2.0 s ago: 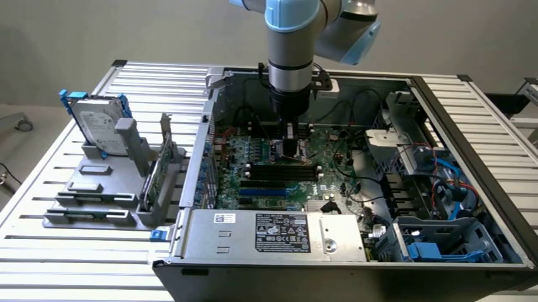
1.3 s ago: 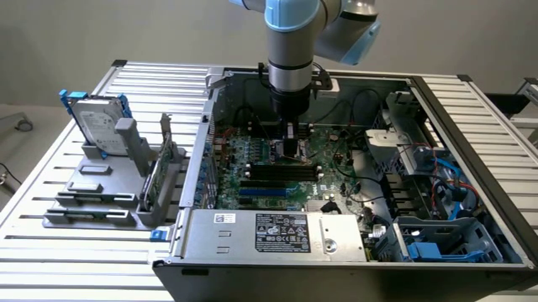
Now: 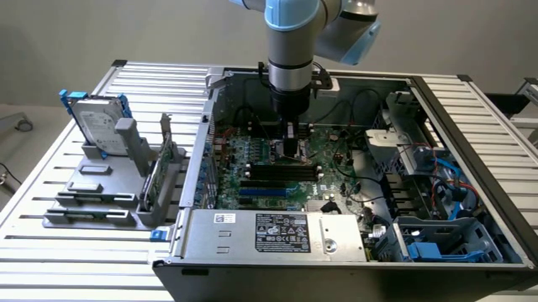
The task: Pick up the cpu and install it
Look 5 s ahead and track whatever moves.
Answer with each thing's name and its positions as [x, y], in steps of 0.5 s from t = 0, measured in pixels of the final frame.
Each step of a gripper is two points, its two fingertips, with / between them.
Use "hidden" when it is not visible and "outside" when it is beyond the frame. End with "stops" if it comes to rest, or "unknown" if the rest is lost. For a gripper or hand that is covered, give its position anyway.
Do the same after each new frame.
gripper: [290, 158]/[289, 141] [290, 157]/[289, 140] [290, 155]/[289, 138] [288, 153]/[287, 140] [280, 150]/[280, 144] [272, 146]/[272, 145] [268, 144]/[268, 143] [268, 144]/[268, 143] [268, 144]/[268, 143] [268, 144]/[268, 143] [273, 138]/[273, 138]

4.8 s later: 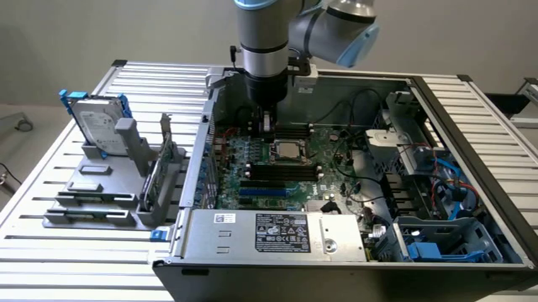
gripper: [270, 141]/[270, 141] [279, 135]/[279, 134] [290, 131]/[290, 131] [302, 130]/[302, 130] [313, 129]/[313, 129] [324, 130]/[324, 130] [335, 131]/[335, 131] [340, 132]/[340, 132] [340, 136]/[340, 136] [339, 139]/[339, 139] [336, 140]/[336, 140]

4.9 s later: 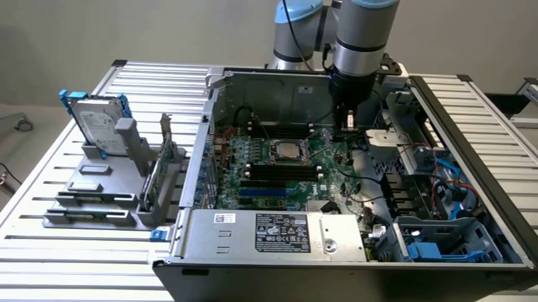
metal CPU socket cover frame: [317, 143] [316, 142] [315, 141] [314, 141] [312, 140] [310, 140] [307, 139] [304, 139] [301, 140] [298, 141] [294, 143]
gripper: [337, 140]/[337, 140] [331, 140]/[331, 140] [330, 139]/[330, 139] [327, 139]/[327, 139] [324, 139]/[324, 139] [322, 139]/[322, 139] [318, 139]/[318, 139] [313, 139]/[313, 139] [308, 139]/[308, 139] [300, 139]/[300, 139] [292, 139]/[292, 139]

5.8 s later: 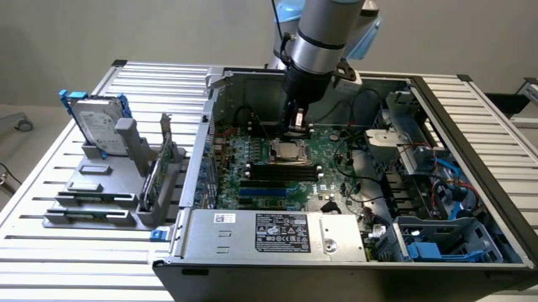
gripper: [284, 139]/[284, 139] [278, 137]/[278, 137] [277, 139]/[277, 139] [277, 141]/[277, 141] [276, 142]/[276, 142] [275, 143]/[275, 142] [274, 144]/[274, 143] [274, 145]/[274, 145] stops

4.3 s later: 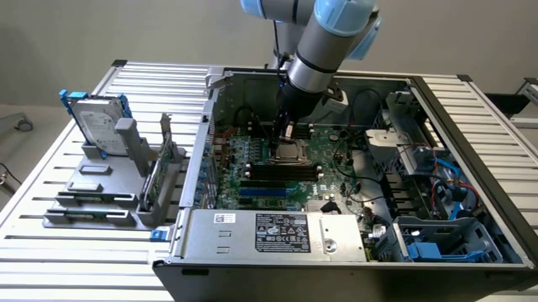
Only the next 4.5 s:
gripper: [273, 147]/[273, 147] [273, 148]/[273, 148] [273, 149]/[273, 148] [272, 149]/[272, 148] [272, 148]/[272, 148] [271, 147]/[271, 146] [269, 146]/[269, 146] [266, 144]/[266, 144] [262, 140]/[262, 140] [258, 136]/[258, 136]

